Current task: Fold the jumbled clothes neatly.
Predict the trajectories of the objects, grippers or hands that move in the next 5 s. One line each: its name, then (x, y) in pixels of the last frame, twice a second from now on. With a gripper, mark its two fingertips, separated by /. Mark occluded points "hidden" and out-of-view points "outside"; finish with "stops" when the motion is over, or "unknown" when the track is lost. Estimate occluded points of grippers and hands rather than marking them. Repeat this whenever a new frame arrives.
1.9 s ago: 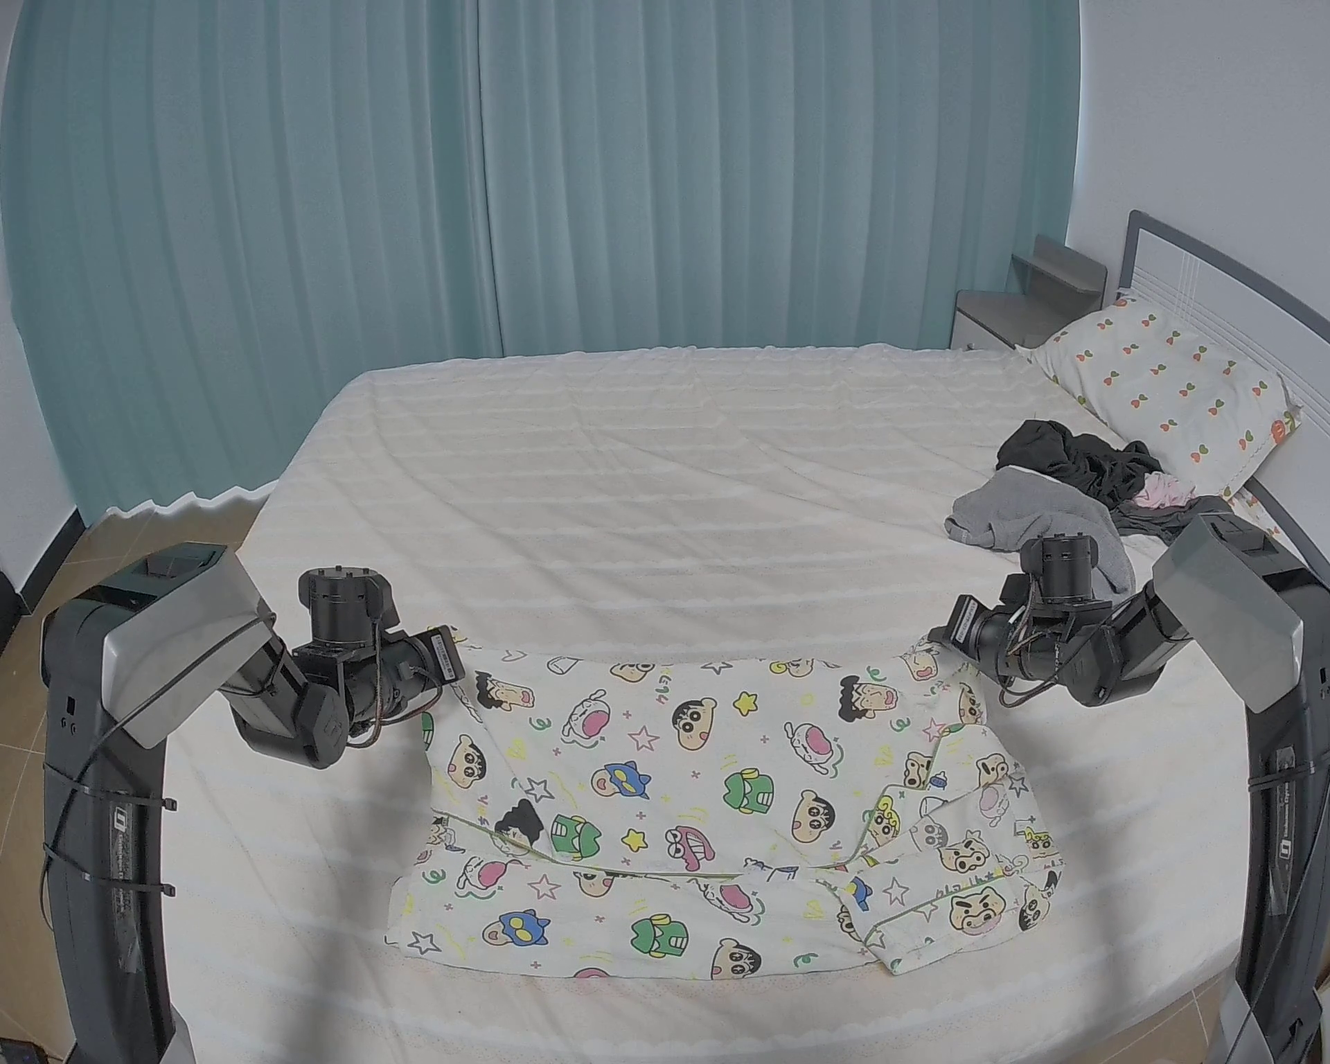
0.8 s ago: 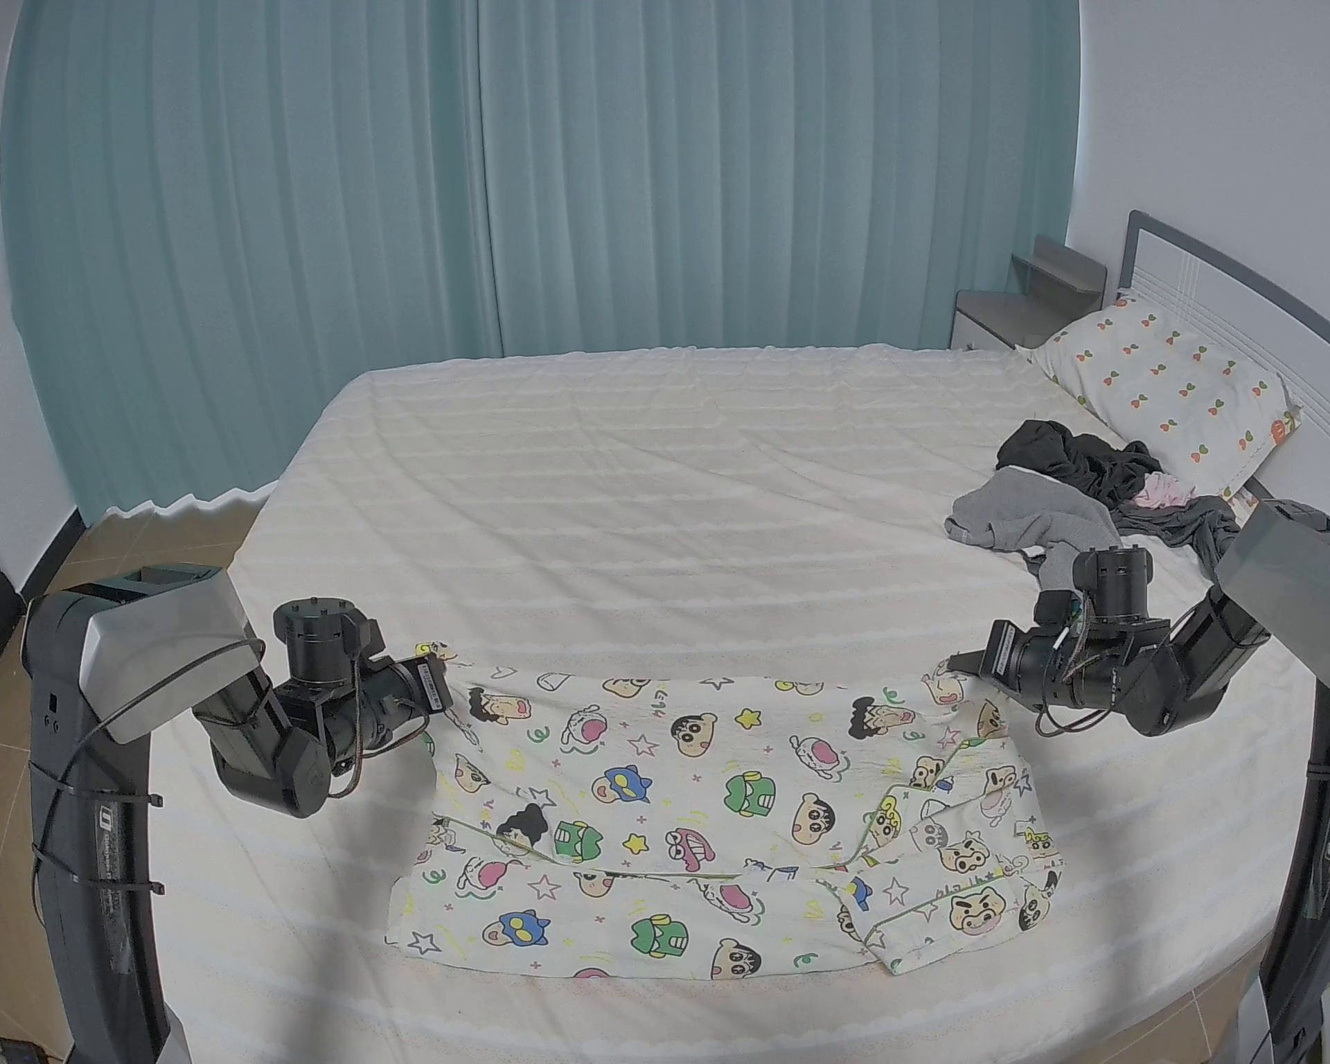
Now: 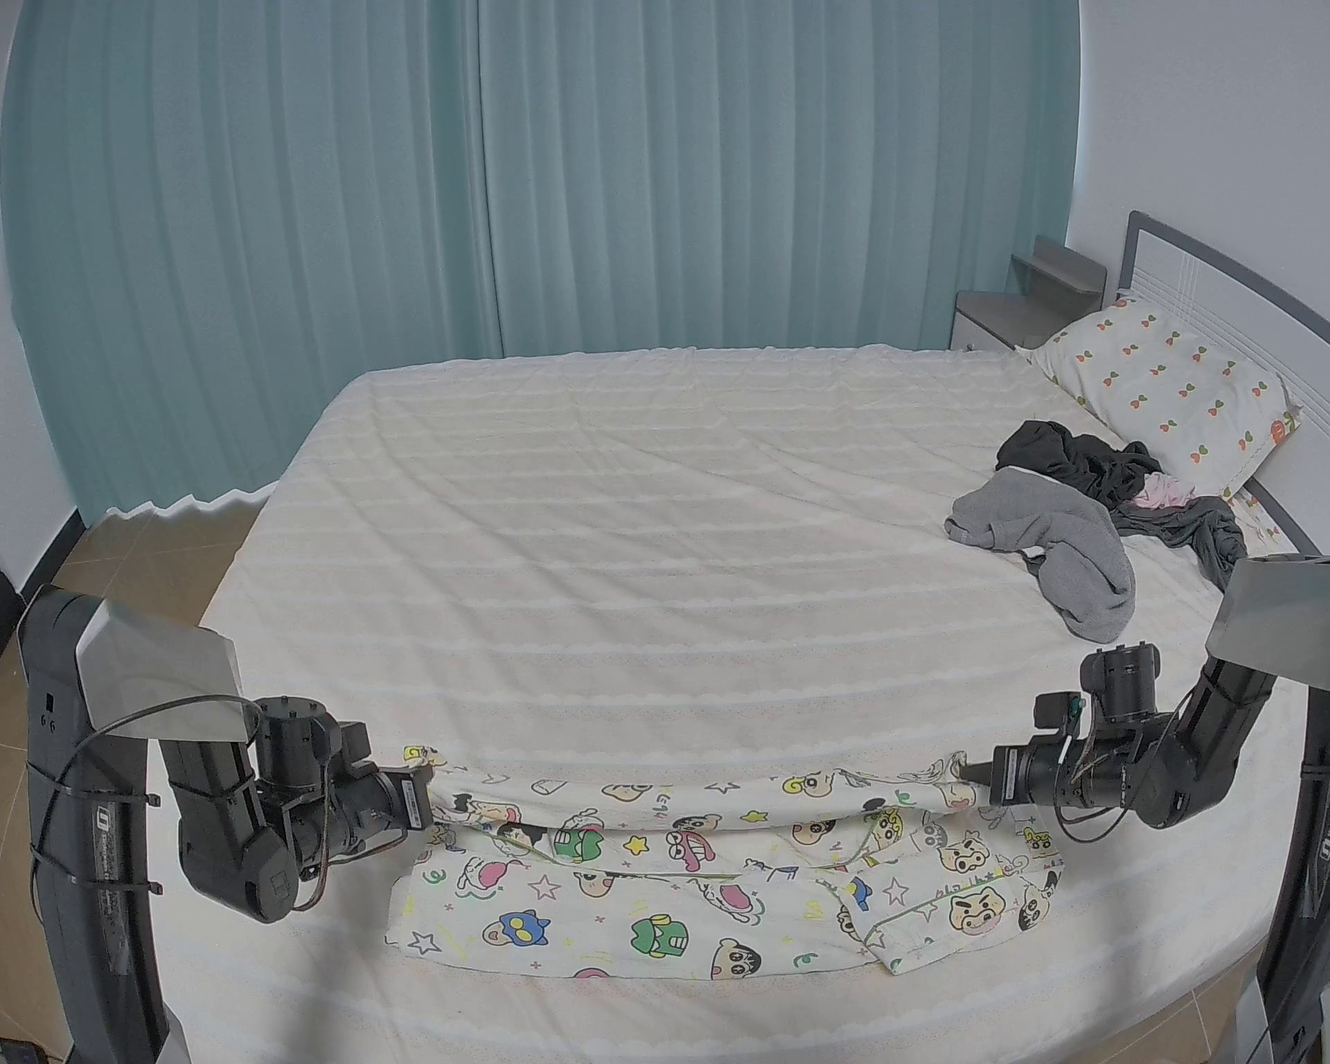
robot's left gripper: (421, 777)/(425, 777) (434, 827)/(438, 828) (383, 839)/(463, 850) (349, 823)/(412, 793) (394, 788)/(442, 739) (412, 805)/(473, 772) (442, 803)/(449, 800) (439, 756)/(442, 755) (439, 707)/(442, 706) (439, 711)/(441, 710) (422, 776)/(426, 776)
robot's right gripper: (965, 778)/(968, 778) (964, 816)/(966, 815) (951, 817)/(1016, 804) (990, 756)/(1052, 771) (926, 719)/(979, 771) (915, 746)/(967, 795) (916, 747)/(968, 796) (916, 753)/(968, 801) (905, 766)/(959, 812) (901, 779)/(954, 824) (898, 790)/(953, 834)

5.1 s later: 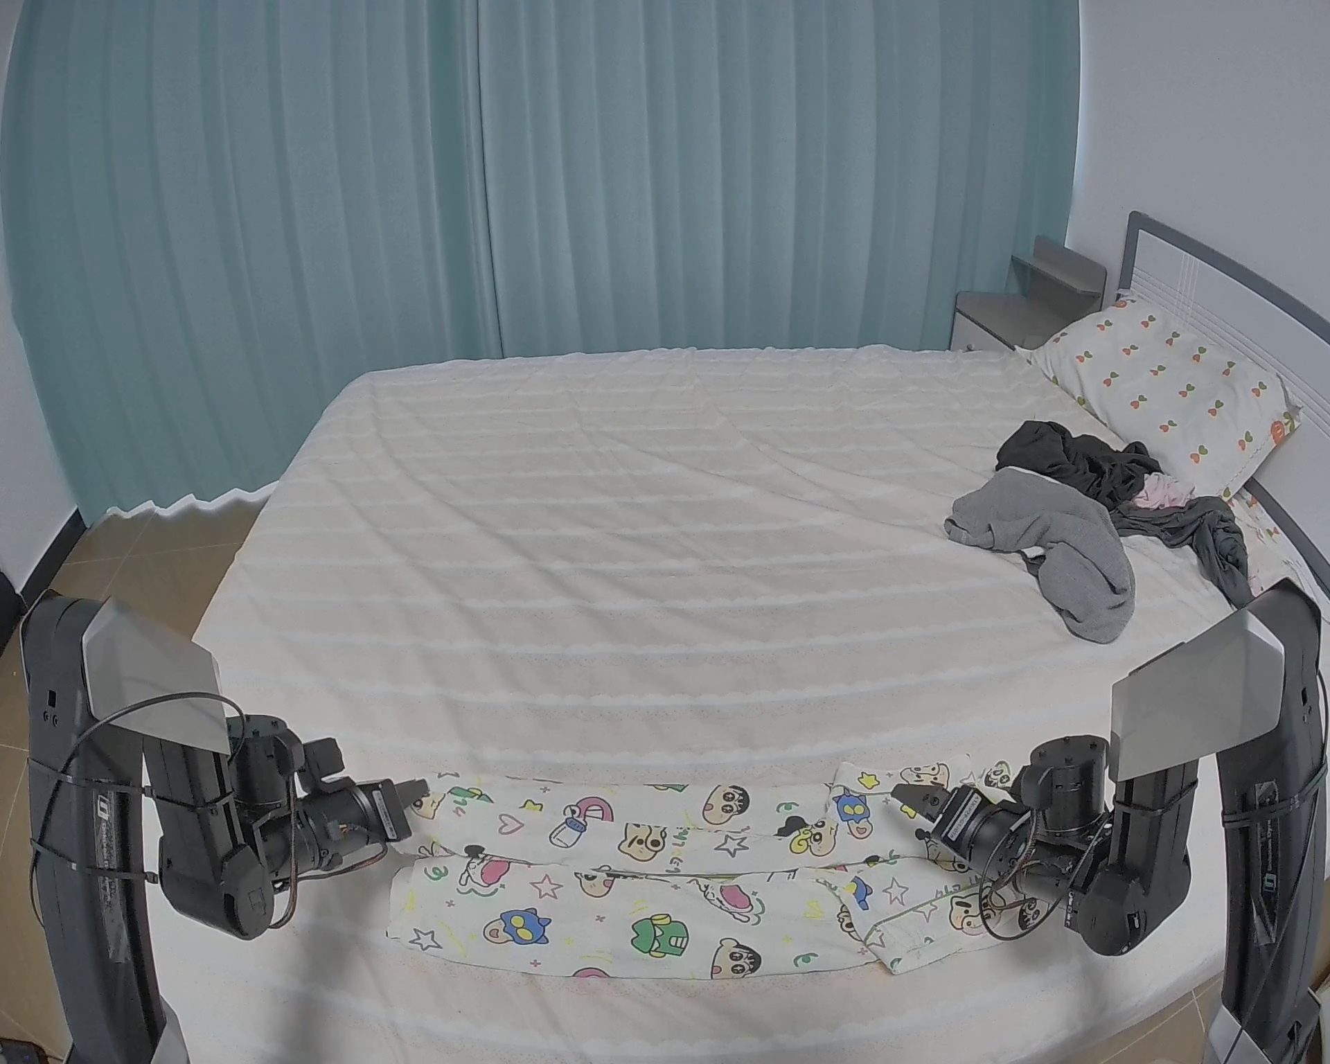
robot's left gripper: (420, 791)/(423, 791) (417, 844)/(421, 845) (382, 852)/(448, 847) (370, 850)/(407, 807) (361, 853)/(399, 814) (361, 857)/(402, 823) stops
robot's right gripper: (898, 790)/(952, 834) (897, 795)/(951, 839) (908, 794)/(968, 832) (949, 758)/(1015, 784) (925, 740)/(993, 764) (905, 784)/(972, 804) (954, 788)/(957, 789) (976, 799)/(980, 800) (985, 793)/(989, 795) (949, 744)/(1020, 773) (820, 755)/(896, 777)

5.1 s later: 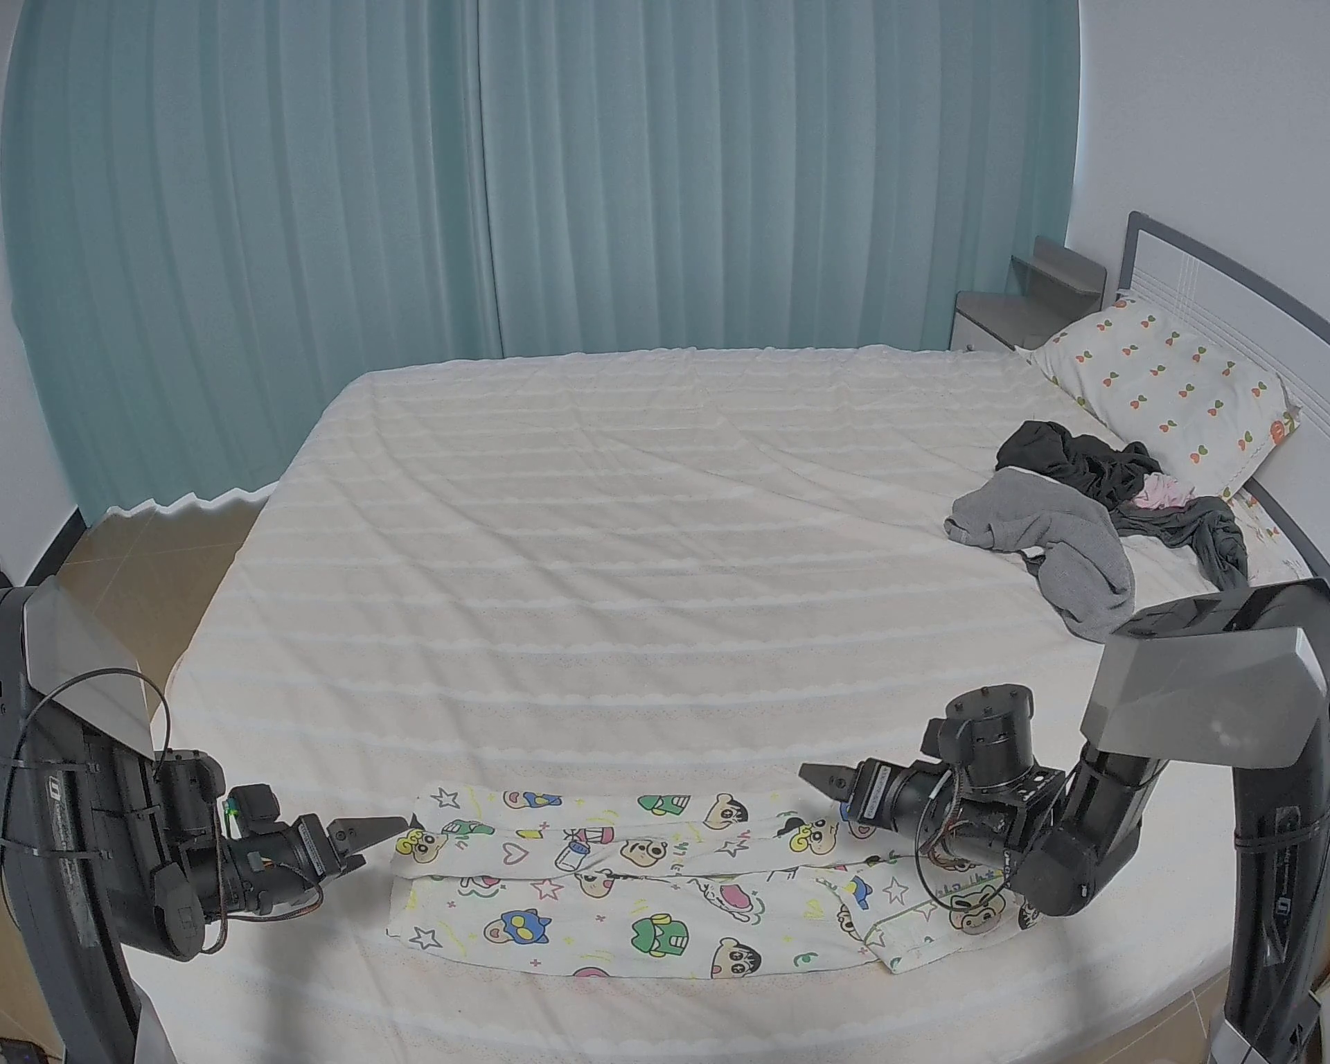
white cartoon-print shirt: (721, 879) (721, 879) (721, 879) (721, 879) (721, 879) (721, 879) (715, 879) (683, 876) (585, 867) (473, 851) (456, 845)
robot's left gripper: (361, 859)/(403, 825) (362, 859)/(403, 825) (371, 837)/(424, 808) (391, 850)/(466, 847) (403, 848)/(487, 853) (416, 854)/(475, 860) (432, 858)/(437, 859) (370, 832)/(375, 832) (276, 803)/(279, 802) (151, 732)/(154, 730) (214, 737)/(217, 735)
robot's right gripper: (801, 774)/(877, 794) (786, 799)/(859, 822) (875, 783)/(940, 818) (915, 800)/(976, 833) (911, 817)/(973, 848) (909, 819)/(972, 849) (912, 817)/(974, 848) (913, 816)/(976, 847) stops

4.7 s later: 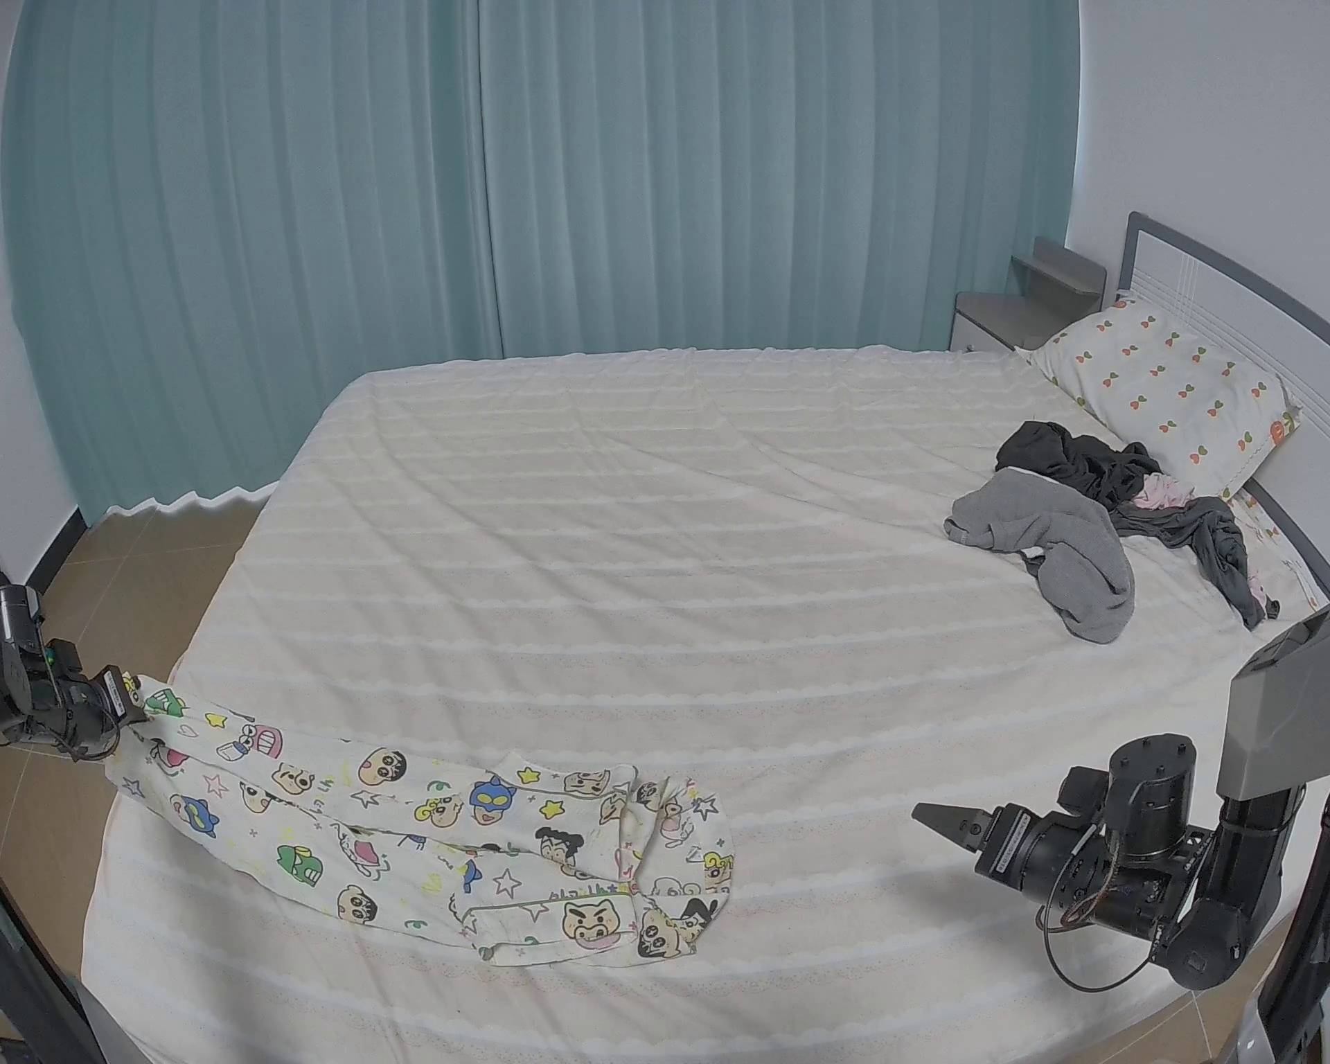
white cartoon-print shirt: (430, 844) (474, 846) (517, 849) (542, 862) (542, 856) (542, 852) (544, 829) (569, 829) (633, 839) (652, 848) (652, 848)
robot's left gripper: (149, 722)/(152, 720) (283, 742)/(287, 740) (496, 754)/(501, 753) (604, 807)/(616, 805) (559, 815)/(662, 782) (491, 825)/(569, 760) (460, 800)/(524, 728) (426, 790)/(476, 712) (427, 792)/(475, 717) (432, 809)/(480, 738) (435, 815)/(483, 744)
robot's right gripper: (920, 809)/(982, 842) (919, 809)/(981, 842) (918, 812)/(980, 844) (915, 815)/(978, 846) (914, 817)/(978, 848) (898, 838)/(964, 865) (883, 850)/(952, 874) (772, 794)/(849, 807) (665, 844)/(755, 846) (697, 882)/(787, 881) (676, 886)/(765, 881)

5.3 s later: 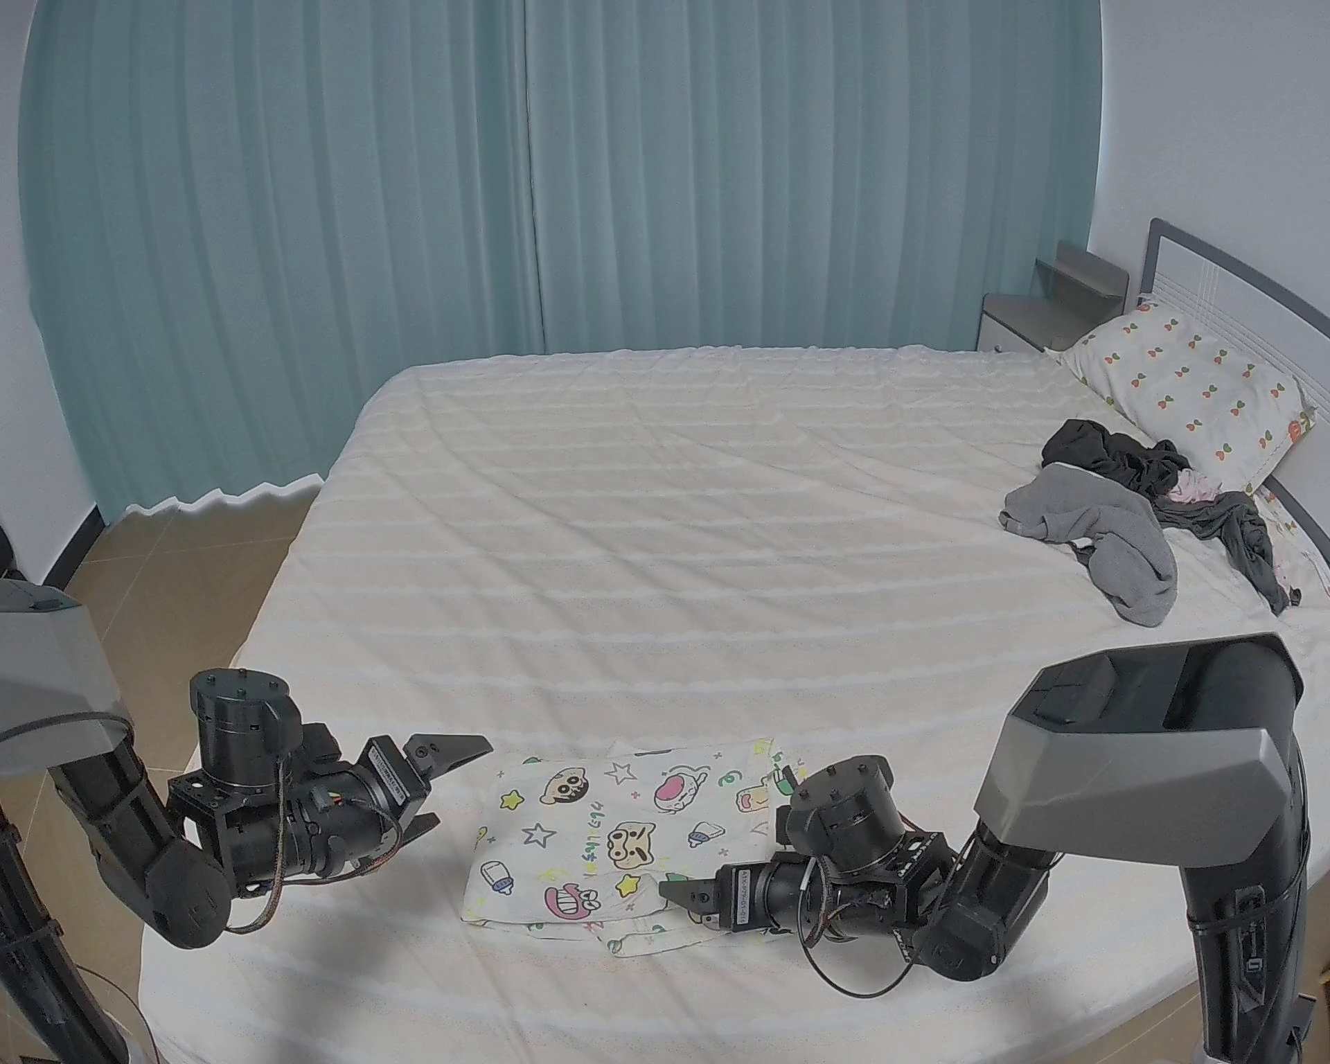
robot's right gripper: (671, 880)/(751, 874) (761, 881)/(765, 880) (776, 870)/(781, 870) (731, 782)/(817, 787) (699, 750)/(782, 762) (736, 757)/(745, 759) (760, 730)/(765, 731) (725, 738)/(799, 759) (703, 831)/(792, 839) (710, 856)/(802, 860) (754, 832)/(845, 842)

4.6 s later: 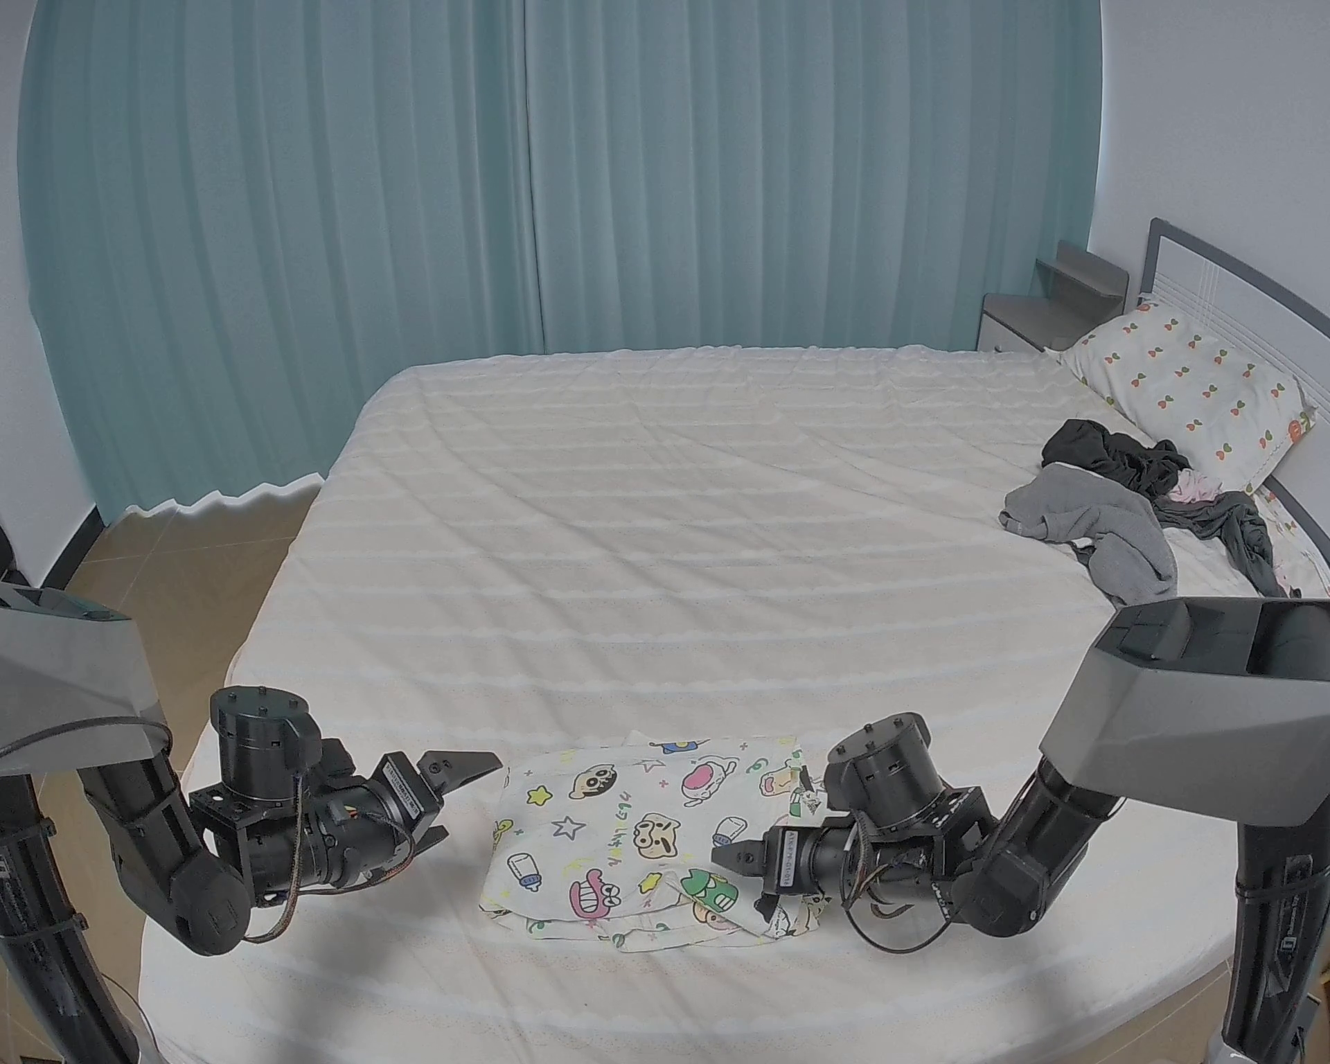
robot's left gripper: (444, 830)/(495, 765) (444, 830)/(495, 765) (444, 830)/(495, 764) (444, 830)/(495, 764) (444, 831)/(495, 765) (445, 832)/(496, 766) (436, 840)/(501, 793) (461, 820)/(536, 801) (495, 833)/(575, 827) (521, 840)/(602, 836) (527, 835)/(609, 829)
robot's right gripper: (731, 843)/(821, 850) (739, 841)/(831, 847) (695, 884)/(791, 881) (722, 895)/(732, 894) (772, 896)/(776, 896) (793, 900)/(797, 899) (762, 902)/(859, 891) (775, 821)/(865, 823) (742, 834)/(831, 834) (733, 830)/(809, 835) (758, 835)/(763, 835)

